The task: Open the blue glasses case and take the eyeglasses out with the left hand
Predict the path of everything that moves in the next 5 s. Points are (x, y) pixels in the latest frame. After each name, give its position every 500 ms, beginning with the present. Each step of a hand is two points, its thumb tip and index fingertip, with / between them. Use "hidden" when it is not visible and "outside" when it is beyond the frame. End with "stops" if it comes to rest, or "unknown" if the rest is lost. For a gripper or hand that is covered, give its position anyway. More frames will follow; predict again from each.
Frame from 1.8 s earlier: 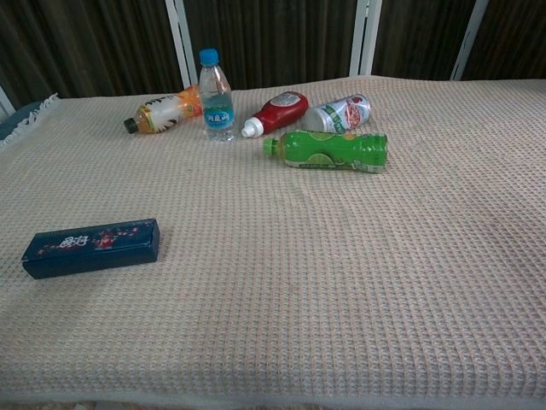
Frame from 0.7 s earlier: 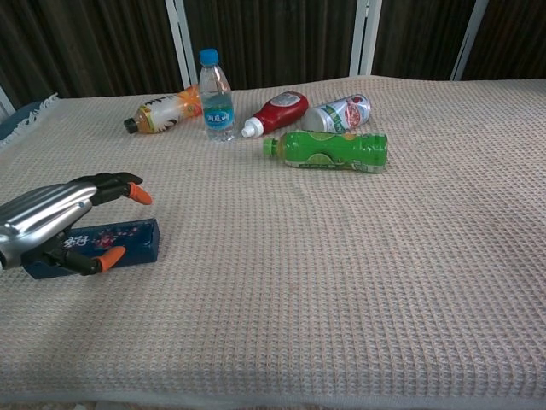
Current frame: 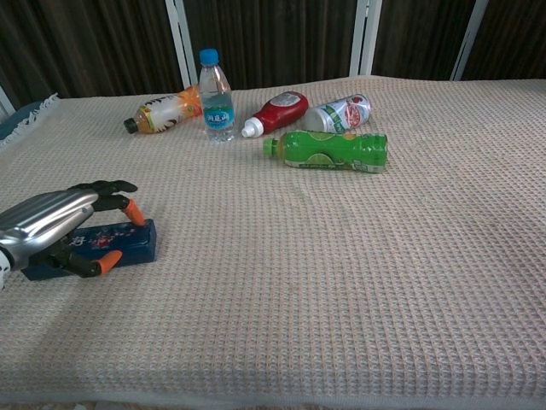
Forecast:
blue glasses case: (89, 249) (88, 249) (87, 245) (84, 238) (84, 237) (84, 237) (84, 237) (68, 255) (56, 285) (65, 319) (86, 333)
thin-framed eyeglasses: hidden hidden hidden (75, 251) (75, 251) (75, 251) (75, 251) hidden hidden hidden (120, 324)
five-fingered robot hand: (120, 252)/(142, 225) (119, 250)/(140, 227) (113, 237)/(138, 224) (117, 207)/(138, 191) (92, 179)/(119, 174) (40, 205)/(74, 205) (17, 234)/(54, 235) (6, 271)/(40, 265) (8, 305)/(44, 300) (39, 323)/(83, 326) (87, 318)/(124, 329)

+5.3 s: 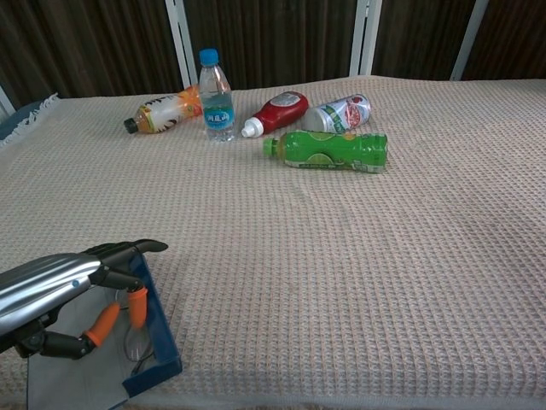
blue glasses case: (97, 337) (107, 334) (124, 325) (136, 296) (146, 278) (149, 285) (149, 285) (149, 285) (149, 285) (147, 290) (145, 294)
thin-framed eyeglasses: (133, 322) (141, 313) (154, 295) (163, 268) (161, 256) (163, 255) (163, 255) (163, 255) (163, 255) (162, 258) (160, 262)
five-fingered robot hand: (117, 303)/(138, 327) (143, 279)/(145, 313) (160, 259)/(163, 290) (174, 229)/(177, 261) (172, 214)/(185, 224) (166, 204)/(195, 179) (153, 229)/(182, 194) (146, 248)/(174, 223) (151, 243)/(172, 231) (154, 244)/(171, 235) (155, 245)/(170, 238)

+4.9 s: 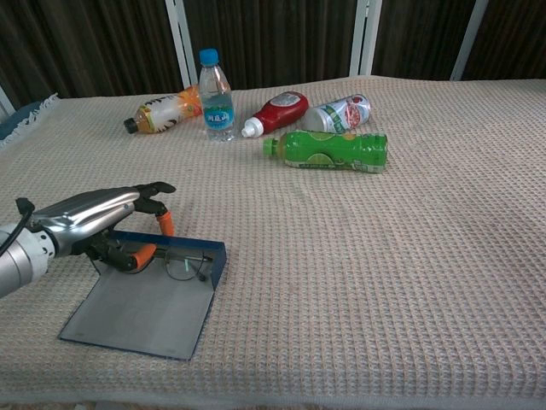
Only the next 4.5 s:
blue glasses case: (145, 294) (145, 296) (144, 288) (150, 254) (155, 224) (159, 217) (157, 202) (159, 182) (163, 188) (163, 188)
thin-framed eyeglasses: (160, 261) (160, 262) (162, 256) (168, 225) (166, 210) (154, 250) (151, 262) stops
five-fingered robot hand: (154, 245)/(170, 237) (156, 245)/(171, 238) (158, 237)/(172, 231) (161, 206)/(173, 199) (156, 179)/(167, 169) (152, 177)/(162, 166) (150, 167)/(159, 155) (145, 163)/(153, 137) (84, 181)/(100, 130) (0, 175)/(26, 120)

